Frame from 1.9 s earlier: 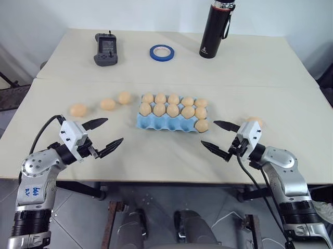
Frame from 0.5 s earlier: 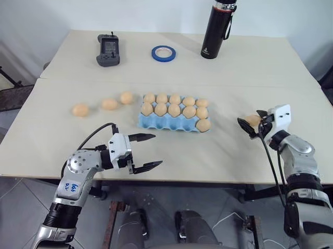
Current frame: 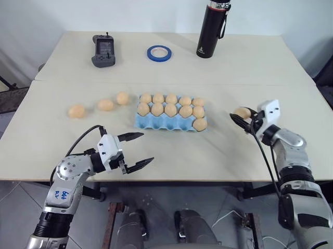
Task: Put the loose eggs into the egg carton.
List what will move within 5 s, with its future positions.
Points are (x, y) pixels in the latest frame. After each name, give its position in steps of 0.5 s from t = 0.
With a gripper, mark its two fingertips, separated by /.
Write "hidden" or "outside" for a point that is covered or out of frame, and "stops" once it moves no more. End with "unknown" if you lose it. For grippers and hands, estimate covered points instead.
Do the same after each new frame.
brown egg: (242, 113) (194, 113) (188, 123) (186, 123) (190, 123) stops
brown egg: (123, 98) (126, 98) (125, 98) (124, 98) (127, 97) (128, 96) (128, 96) (143, 98) (162, 111) (176, 122) (177, 123)
brown egg: (106, 105) (109, 104) (108, 104) (106, 105) hidden hidden hidden hidden hidden (111, 105) (114, 105)
brown egg: (76, 112) (80, 109) (79, 110) (78, 111) hidden hidden hidden hidden hidden (83, 108) (85, 108)
left gripper: (144, 134)/(154, 158) (125, 132)/(138, 153) (120, 131)/(135, 150) (101, 119)/(121, 132) (115, 85)/(134, 95) (122, 87)/(138, 94) (126, 90)/(136, 94) (140, 91)/(149, 98) (160, 100)/(168, 112) (169, 107)/(175, 123) (108, 120)/(123, 136)
right gripper: (243, 107)/(229, 114) (192, 106)/(183, 116) (192, 108)/(180, 125) (208, 126)/(197, 145) (208, 119)/(195, 139) (210, 114)/(195, 135) (209, 113)/(194, 134) (210, 112)/(195, 133) (212, 110)/(195, 131) (212, 108)/(195, 128) (202, 112)/(189, 134)

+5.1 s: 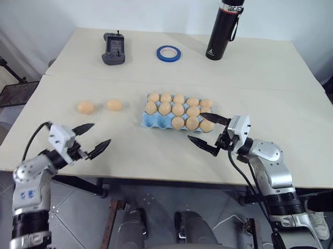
brown egg: (114, 105) (115, 105) (111, 105) (142, 107) (164, 114) (162, 121) stops
brown egg: (86, 107) (87, 107) (83, 108) (83, 108) (83, 108) (83, 108) (83, 108) (83, 108) (82, 107) (93, 104) (149, 112)
left gripper: (95, 124)/(111, 140) (89, 112)/(111, 119) (102, 94)/(123, 101) (141, 99)/(152, 109) (167, 104)/(173, 117) (156, 95)/(168, 115) (94, 119)/(113, 133) (58, 129)/(83, 132) (70, 99)/(94, 100) (85, 103)/(101, 104) (146, 106)/(157, 117)
right gripper: (199, 114)/(187, 135) (201, 119)/(190, 140) (202, 122)/(190, 142) (203, 121)/(190, 140) (204, 119)/(191, 138) (204, 117)/(191, 137) (200, 119)/(188, 141) (197, 125)/(186, 147) (194, 119)/(184, 142) stops

